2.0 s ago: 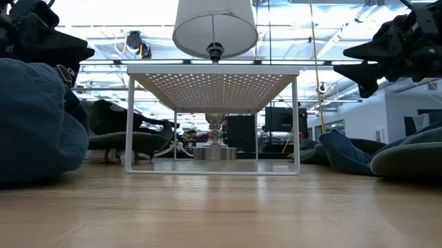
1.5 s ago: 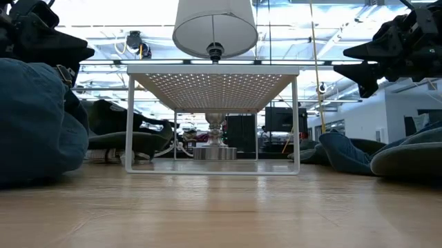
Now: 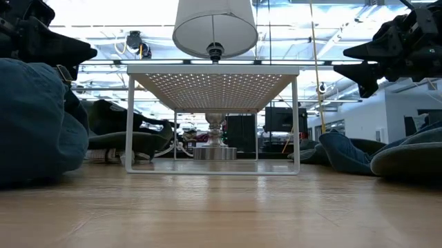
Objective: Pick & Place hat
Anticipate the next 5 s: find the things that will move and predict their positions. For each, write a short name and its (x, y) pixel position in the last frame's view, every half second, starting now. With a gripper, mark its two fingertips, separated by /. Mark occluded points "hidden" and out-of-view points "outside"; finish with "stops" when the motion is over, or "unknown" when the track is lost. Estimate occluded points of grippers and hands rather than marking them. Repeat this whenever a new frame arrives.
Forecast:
left gripper: (90, 45)/(97, 52) (90, 42)/(97, 50) (87, 35)/(90, 45) (96, 15)/(92, 26) (100, 11)/(91, 18) (86, 27)/(77, 30) (90, 32)/(79, 36) (87, 49)/(70, 52) (82, 66)/(65, 68) (82, 91)/(64, 92) (80, 107)/(67, 107)

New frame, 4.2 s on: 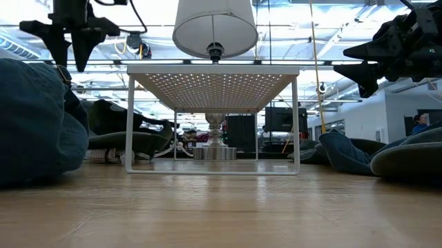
dark green baseball cap: (119, 130) (119, 130) (118, 130) (118, 126) (115, 105) (114, 85) (115, 66) (138, 47) (191, 19) (239, 6) hidden
left gripper: (81, 72)/(64, 73) (82, 104)/(65, 105) (79, 108)/(69, 109) (77, 107)/(72, 108) (77, 87)/(72, 87) (76, 68)/(72, 68) (73, 51)/(69, 51) (86, 38)/(83, 38) outside outside outside

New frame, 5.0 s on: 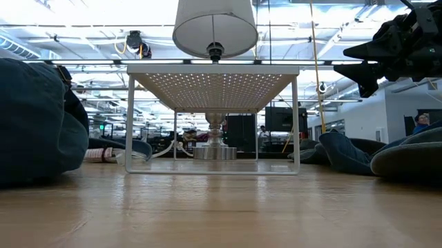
right gripper: (343, 52)/(334, 68) (343, 52)/(334, 68) (343, 52)/(334, 68) (343, 51)/(334, 68) (341, 51)/(333, 70) (347, 17)/(339, 37) outside outside outside outside outside

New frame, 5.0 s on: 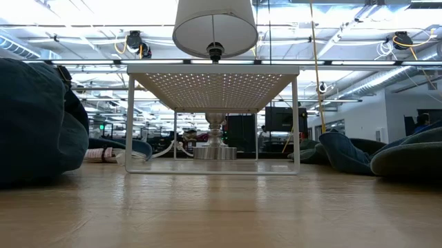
dark green baseball cap: hidden hidden hidden hidden hidden hidden (258, 4) (237, 17) (223, 35) (223, 41) (220, 49)
right gripper: outside outside outside outside outside outside outside outside outside (207, 17)/(209, 21) (206, 29)/(208, 32)

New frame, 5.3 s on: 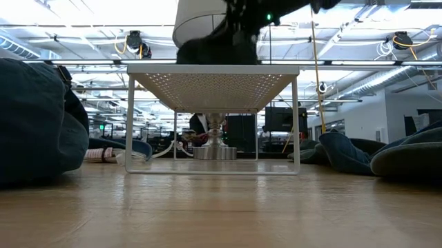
right gripper: (205, 40)/(207, 43) (205, 47)/(207, 51) (207, 48)/(211, 57) (219, 23)/(223, 35) (231, 0)/(234, 12) outside outside outside outside outside (352, 124)/(361, 130)

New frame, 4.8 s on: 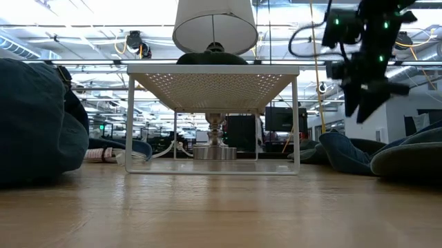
dark green baseball cap: (338, 152) (338, 152) (338, 152) (342, 120) (358, 72) (369, 67) (373, 47) (331, 3) hidden hidden hidden
right gripper: (348, 116)/(358, 123) (357, 135)/(364, 139) (367, 153)/(370, 154) (365, 115)/(368, 116) (379, 54)/(383, 55) (383, 35)/(387, 36) outside outside outside outside outside

